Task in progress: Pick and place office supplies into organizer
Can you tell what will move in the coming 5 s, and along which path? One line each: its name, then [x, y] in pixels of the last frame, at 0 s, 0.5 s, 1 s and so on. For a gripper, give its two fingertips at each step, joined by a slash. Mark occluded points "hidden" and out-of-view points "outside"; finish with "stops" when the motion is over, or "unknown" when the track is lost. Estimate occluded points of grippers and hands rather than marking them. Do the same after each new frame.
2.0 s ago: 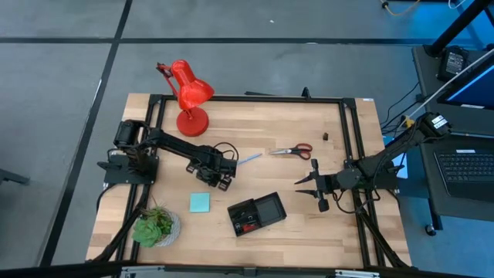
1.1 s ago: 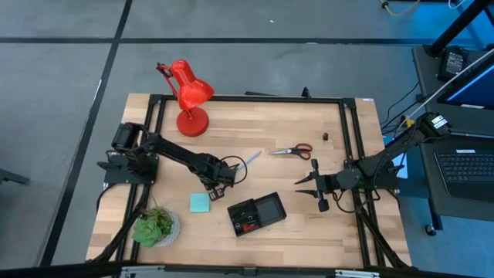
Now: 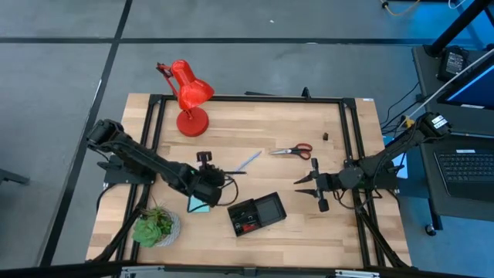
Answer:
black pen: [228, 172] [237, 181] [239, 187] [240, 196] [239, 201] [241, 203] [242, 206] stops
robot's left gripper: [219, 171]/[219, 173] [230, 167]/[229, 168] [238, 174]/[236, 173] [245, 185]/[243, 183] [248, 191]/[246, 188] [253, 193]/[251, 191] [253, 196]/[251, 193] [257, 192]/[254, 189] [246, 161]/[246, 165] [232, 157]/[233, 162] [233, 161]/[234, 166]
robot's right gripper: [294, 191]/[293, 184] [291, 179]/[291, 175] [290, 175]/[290, 171] [290, 174]/[290, 169] [289, 170]/[290, 166] [290, 171]/[290, 166] [290, 171]/[290, 166] [290, 171]/[290, 166] [289, 170]/[290, 165] [289, 164]/[290, 159] [289, 161]/[291, 156]

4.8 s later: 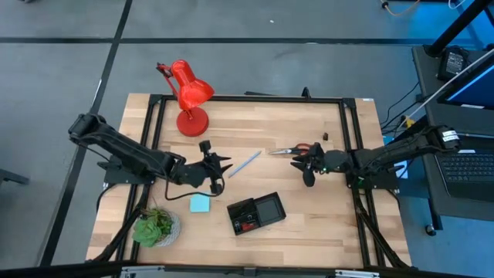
robot's left gripper: [231, 158]/[233, 163] [233, 161]/[233, 166] [224, 156]/[225, 161] [223, 155]/[225, 160] stops
robot's right gripper: [290, 163]/[292, 159] [294, 159]/[296, 155] [304, 160]/[306, 155] [304, 156]/[307, 151] [305, 149]/[309, 145] [305, 148]/[309, 143] [299, 145]/[302, 138] [303, 151]/[304, 143] [305, 152]/[304, 145] [303, 154]/[302, 147] [305, 156]/[304, 149]

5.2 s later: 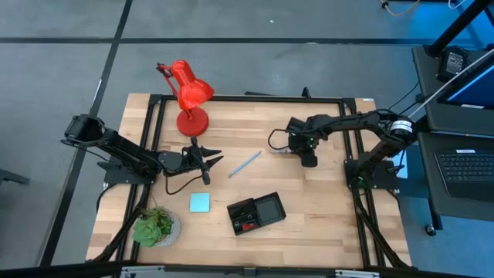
red-handled scissors: [293, 151] [293, 151] [293, 151] [292, 151] [290, 150] [288, 150] [287, 148] [284, 140] [276, 139] [271, 144] [266, 151]
robot's left gripper: [222, 152]/[224, 156] [222, 152]/[224, 156] [222, 152]/[224, 156] [222, 152]/[224, 156] [222, 152]/[224, 156] [222, 152]/[224, 156] [222, 152]/[224, 156] [222, 152]/[224, 156] [225, 157]/[226, 160] [236, 165]/[236, 170] [237, 161]/[237, 166]
robot's right gripper: [305, 155]/[304, 149] [304, 155]/[304, 151] [304, 155]/[304, 152] [302, 154]/[302, 151] [299, 153]/[299, 149] [299, 153]/[299, 150] [298, 151]/[298, 147] [297, 139]/[297, 135] [288, 133]/[288, 130] [278, 138]/[278, 136] [276, 143]/[275, 141]

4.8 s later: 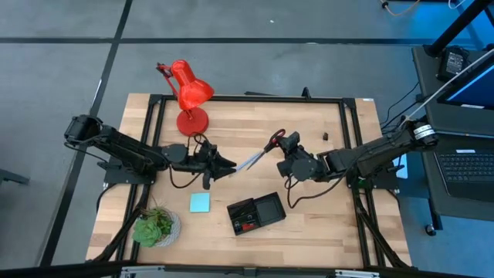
red-handled scissors: [268, 148] [264, 156] [260, 156] [260, 156] [261, 155] [261, 155] [261, 155] [258, 151] [255, 167] [252, 183] [251, 191]
robot's left gripper: [237, 165]/[236, 170] [240, 159]/[242, 164] [246, 156]/[248, 162] [255, 156]/[258, 162] [259, 152]/[262, 157] [260, 155]/[261, 156] [260, 156]/[261, 157] [259, 151]/[259, 153] [259, 166]/[260, 168] [248, 185]/[248, 186] [253, 193]/[253, 195]
robot's right gripper: [277, 141]/[276, 138] [272, 147]/[271, 145] [269, 148]/[268, 146] [268, 148]/[267, 146] [268, 148]/[267, 146] [269, 148]/[267, 145] [268, 153]/[267, 148] [282, 153]/[286, 141] [294, 151]/[300, 139] [295, 155]/[301, 143] [293, 155]/[300, 144]

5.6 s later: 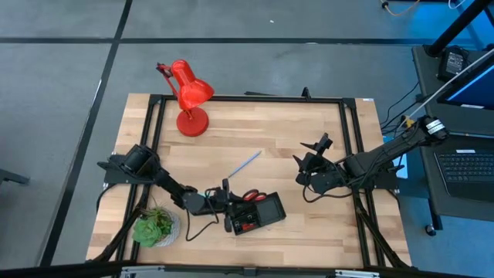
robot's left gripper: [251, 201]/[252, 203] [251, 202]/[252, 203] [251, 202]/[252, 204] [251, 202]/[251, 204] [251, 202]/[251, 204] [251, 202]/[251, 205] [251, 201]/[252, 204] [251, 200]/[252, 206] [243, 186]/[245, 192] [233, 169]/[236, 175] [227, 168]/[230, 172]

